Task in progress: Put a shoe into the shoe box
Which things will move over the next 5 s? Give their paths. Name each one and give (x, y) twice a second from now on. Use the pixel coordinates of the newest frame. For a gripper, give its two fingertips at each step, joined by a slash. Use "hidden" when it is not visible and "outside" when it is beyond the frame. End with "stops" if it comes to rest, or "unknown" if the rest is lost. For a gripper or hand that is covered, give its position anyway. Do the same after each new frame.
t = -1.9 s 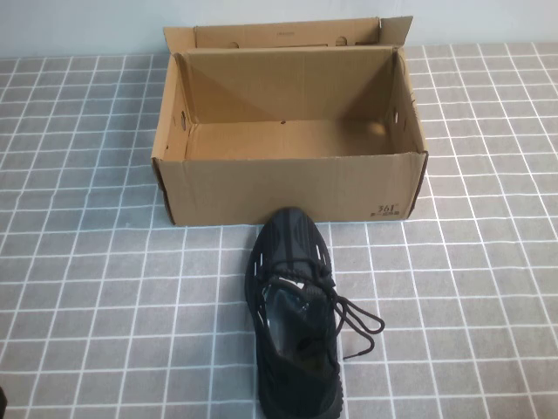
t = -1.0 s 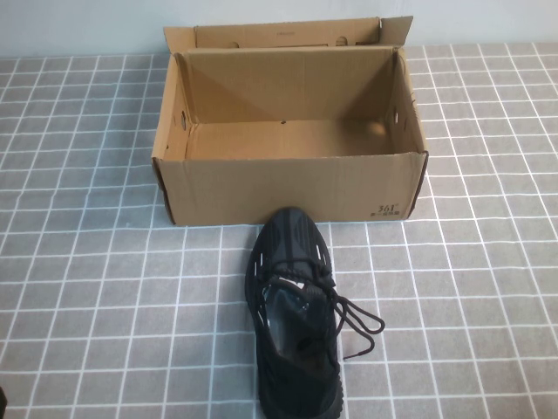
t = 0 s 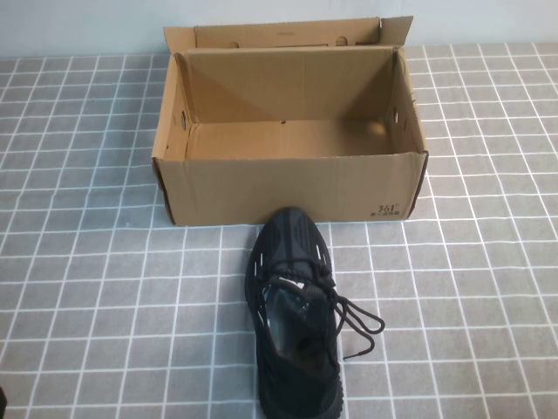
black shoe: (295, 316) (295, 316) (295, 316) (295, 316) (295, 316) (295, 316) (295, 316) (310, 283) (331, 235) (330, 215) (314, 152)
robot's right gripper: outside outside (511, 309)/(511, 309) (329, 340)/(339, 321) (274, 320)/(288, 277) (285, 298)/(295, 256) (297, 297)/(301, 282) (308, 247)/(308, 246) (326, 150)/(326, 148) (323, 132)/(323, 131) (315, 67)/(316, 66)

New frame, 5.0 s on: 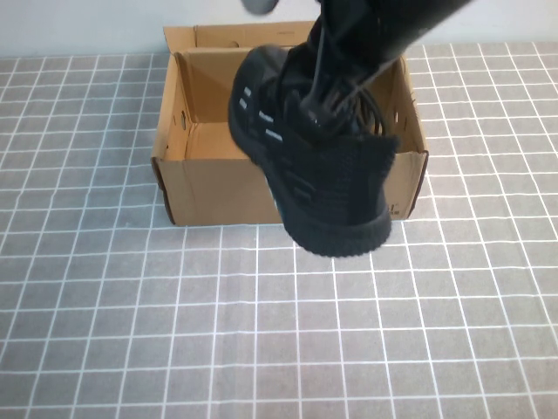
black shoe: (314, 152) (299, 125) (306, 104) (309, 97) (308, 98) (310, 98) (315, 93) (309, 84) (293, 75) (278, 52) (282, 83)
robot's left gripper: outside outside (198, 90)/(198, 90) (301, 83)/(346, 121) (282, 92)/(337, 128) (277, 80)/(319, 103) (288, 93)/(313, 107) (280, 95)/(285, 98) (264, 84)/(266, 86) (243, 25)/(245, 27) (250, 62)/(250, 64)
robot's right gripper: (315, 67)/(316, 66) (302, 45)/(302, 44) (306, 33)/(306, 32) (316, 26)/(317, 26) (312, 33)/(313, 33) (312, 26)/(313, 26) (314, 30)/(315, 30) (312, 30)/(314, 29) (306, 18)/(329, 8) outside outside

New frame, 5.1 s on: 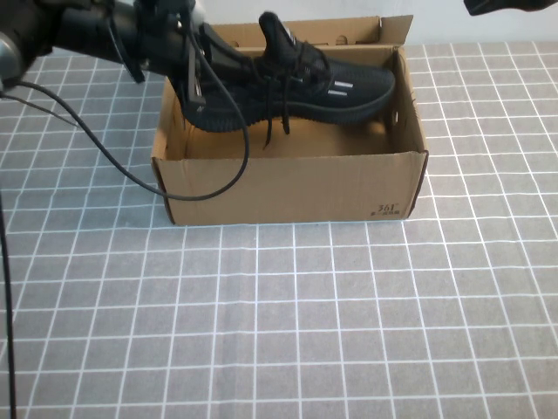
black shoe: (283, 89) (291, 99) (290, 114) (287, 127) (284, 124) (281, 129) stops
robot's left gripper: (252, 70)/(252, 71) (258, 84)/(259, 86) (258, 103)/(258, 104) (259, 115)/(259, 117) (255, 103)/(257, 107) (224, 44)/(244, 56) (209, 68)/(238, 74) (199, 89)/(228, 97) (195, 86)/(223, 95) (194, 103)/(220, 110) (207, 108)/(216, 110)
robot's right gripper: (472, 0)/(472, 0) outside (462, 4)/(462, 4) (444, 18)/(444, 18) (440, 20)/(440, 20) (430, 23)/(430, 23) (430, 23)/(430, 23) (434, 22)/(434, 22) stops

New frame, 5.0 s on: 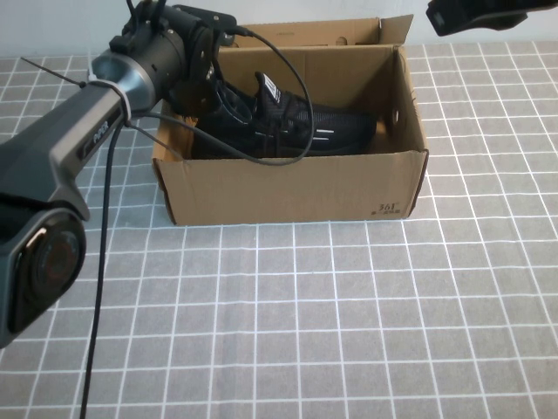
black shoe: (281, 130) (282, 121) (284, 120) (287, 121) (290, 122) (292, 124) (293, 125) (293, 127) (301, 123) (312, 123) (325, 114)
cardboard shoe box: (290, 125) (292, 125) (296, 125) (299, 125) (302, 125) (304, 126) (304, 126) (304, 126) (314, 125) (323, 125) (323, 125)
robot's left gripper: (207, 108)/(216, 110) (222, 80)/(222, 81) (229, 80)/(229, 80) (240, 86)/(240, 86) (230, 82)/(256, 94) (221, 43)/(257, 52) (255, 90)/(289, 95) (277, 102)/(308, 107) (305, 97)/(307, 97) (319, 93)/(320, 94) (330, 80)/(331, 80)
robot's right gripper: (438, 22)/(438, 21) (439, 21)/(439, 21) (439, 21)/(439, 21) (439, 21)/(439, 21) (438, 23)/(438, 23) (429, 63)/(429, 63) (429, 63)/(429, 63) (429, 62)/(429, 62) (429, 62)/(429, 62) (429, 62)/(429, 62) (426, 66)/(426, 66)

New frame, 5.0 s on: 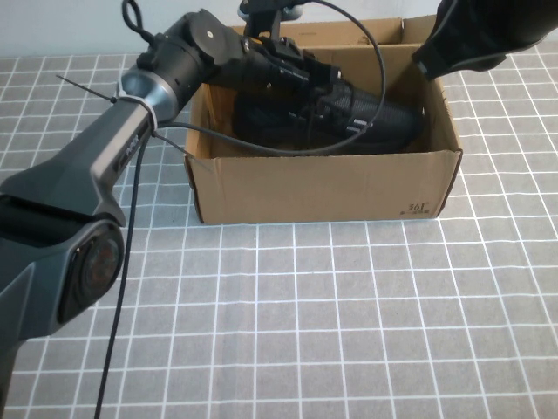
black shoe: (325, 114) (329, 97) (322, 103) (318, 110) (316, 117) (315, 123) stops
robot's left gripper: (330, 80)/(331, 80) (329, 61)/(329, 61) (322, 66)/(323, 67) (320, 72)/(321, 72) (305, 69)/(323, 74) (288, 27)/(319, 33) outside outside (100, 53)/(100, 53) outside (45, 371)/(45, 371)
robot's right gripper: (426, 66)/(426, 66) (424, 69)/(424, 69) (424, 69)/(424, 69) (424, 69)/(424, 69) (424, 69)/(424, 69) (425, 68)/(425, 68) (484, 2)/(484, 2) outside outside outside outside

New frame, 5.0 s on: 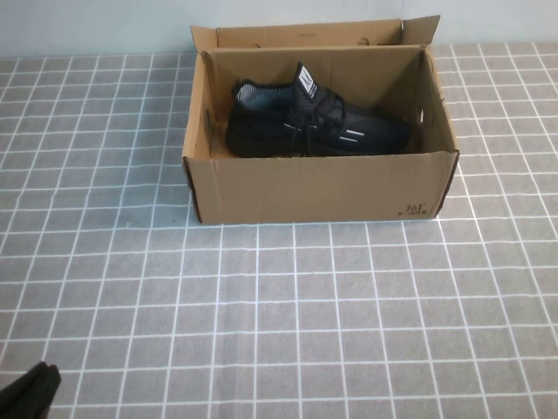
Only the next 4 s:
robot's left gripper: (45, 371)/(45, 371) (50, 378)/(50, 378) (50, 378)/(50, 378) (50, 378)/(50, 378) (50, 378)/(50, 378) (50, 378)/(50, 378) (4, 363)/(4, 363) outside outside

